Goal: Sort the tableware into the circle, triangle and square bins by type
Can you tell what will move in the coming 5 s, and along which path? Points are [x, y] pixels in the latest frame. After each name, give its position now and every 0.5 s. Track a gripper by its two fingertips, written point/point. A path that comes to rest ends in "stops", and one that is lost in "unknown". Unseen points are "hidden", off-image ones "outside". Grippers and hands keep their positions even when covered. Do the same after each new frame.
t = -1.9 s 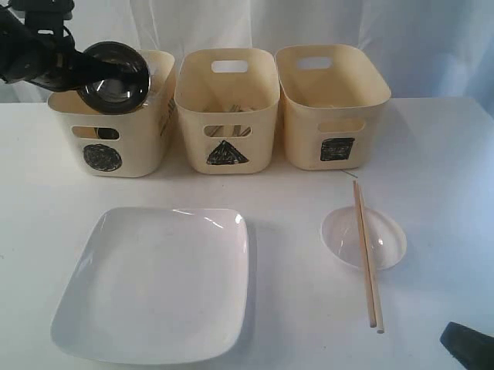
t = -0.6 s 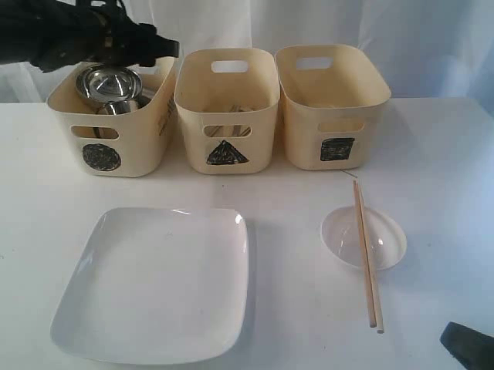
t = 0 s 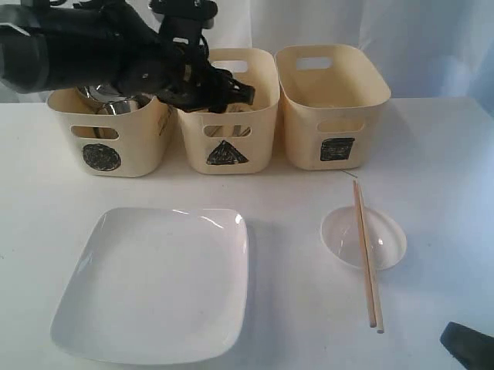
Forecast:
pair of wooden chopsticks: [367, 256] [367, 256] [367, 256] [367, 256] [367, 256] [367, 256] [367, 256] [368, 256] [369, 256] [360, 247] [364, 236]
robot's left gripper: [197, 94]/[234, 99] [250, 150]/[288, 158] [317, 177]/[359, 182] [355, 225]/[399, 230] [357, 224]/[400, 228] [361, 221]/[402, 227] [355, 234]/[395, 241] [355, 241]/[394, 248] [358, 246]/[398, 252] [377, 251]/[389, 253] [376, 241]/[386, 243]

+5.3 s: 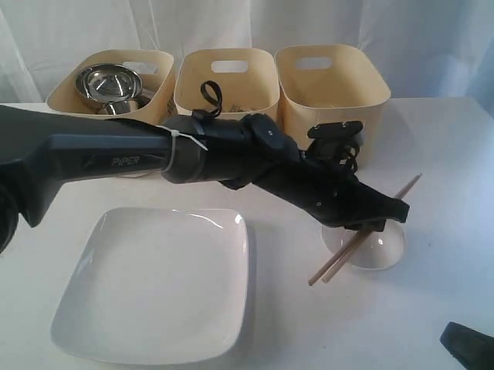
pair of wooden chopsticks: [366, 230] [347, 176] [305, 104] [257, 68] [229, 54] [221, 49] [213, 48] [210, 65] [209, 89] [213, 98] [222, 115]
robot's left gripper: [383, 230]/[394, 231] [373, 174]/[383, 176] [319, 100]/[329, 102] [269, 52]/[279, 53] [243, 20]/[252, 22] [253, 6]/[262, 9] [249, 2]/[258, 7] outside/[256, 1] [247, 2]/[257, 5] [249, 10]/[258, 13] [244, 16]/[267, 26]

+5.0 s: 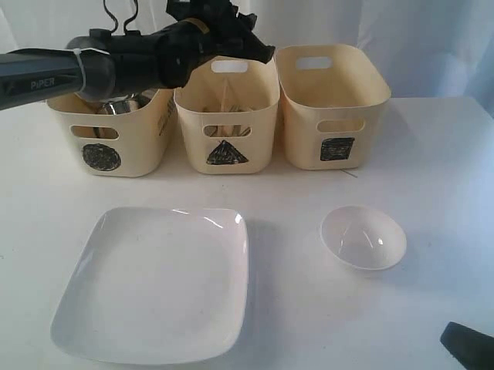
small white bowl: [364, 238] [364, 238] [364, 238] [364, 238] [364, 238] [365, 240] [367, 242] [369, 244] [325, 188] [268, 118] [214, 71]
robot's left gripper: [244, 16]/[267, 26] [258, 33]/[280, 43] [281, 111]/[303, 122] [293, 141]/[330, 149] [302, 195]/[340, 200] [309, 228]/[345, 231] [338, 244]/[358, 247] [343, 244]/[349, 245] [310, 150]/[316, 153] [243, 87]/[248, 90] [165, 41]/[171, 44]

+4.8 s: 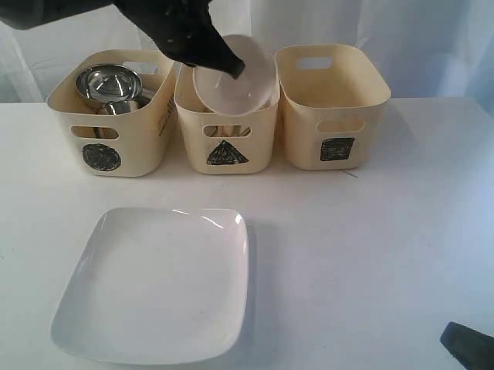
small white bowl: [235, 76] [183, 65] [141, 63] [117, 76] [87, 35] [94, 46] [100, 78] [103, 97] stops
robot's left gripper: [203, 55]/[209, 58] [126, 33]/[132, 37] [118, 62]/[123, 66] [84, 60]/[90, 63] [60, 21]/[67, 22] [73, 52]/[78, 51] [54, 73]/[89, 70] outside/[31, 53] [52, 186]/[89, 180] [70, 242]/[106, 232] [79, 260]/[114, 248]

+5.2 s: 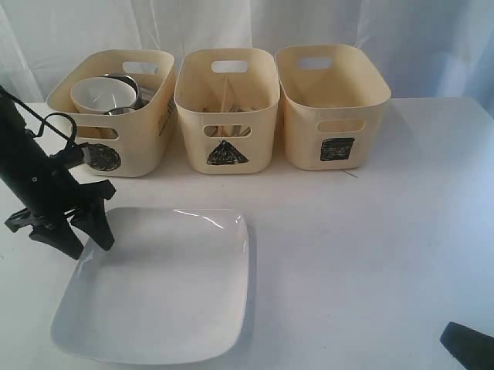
white square plate: [156, 285] [161, 285] [167, 285] [170, 284] stops
robot's left gripper: [79, 260]/[114, 248] [88, 258]/[123, 250] [94, 257]/[116, 253] [99, 256]/[106, 255] stops
robot's right gripper: [428, 359]/[428, 359] [428, 359]/[428, 359] [428, 359]/[428, 359] [428, 359]/[428, 359] [428, 359]/[428, 359] [428, 359]/[428, 359] [428, 359]/[428, 359] [428, 359]/[428, 359] [428, 359]/[428, 359] [428, 346]/[428, 346] [443, 312]/[443, 312]

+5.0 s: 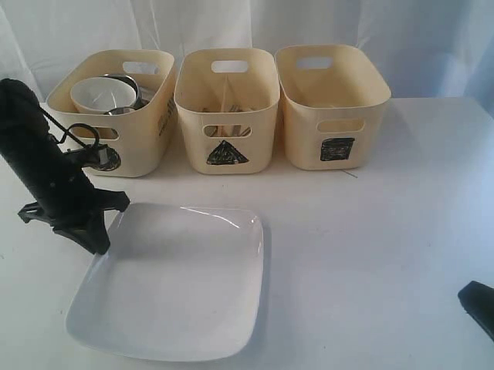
white square plate: [171, 282] [171, 281] [171, 281] [171, 280] [171, 280] [171, 278] [172, 276] [173, 274] [170, 271] [165, 269] [160, 267]
robot's left gripper: [100, 253]/[107, 252] [101, 253]/[108, 252] [101, 251]/[108, 251] [101, 251]/[108, 250] [101, 251]/[108, 250] [101, 250]/[109, 250] [103, 248]/[110, 248] [104, 247]/[111, 246] [100, 243]/[107, 243] stops
robot's right gripper: [443, 312]/[443, 312] [464, 286]/[464, 286] [474, 276]/[474, 276] [470, 268]/[470, 269] [360, 165]/[360, 165] [240, 260]/[262, 262] [209, 274]/[236, 275] [207, 294]/[235, 296] [201, 305]/[212, 305] [195, 298]/[204, 299] [195, 297]/[204, 298]

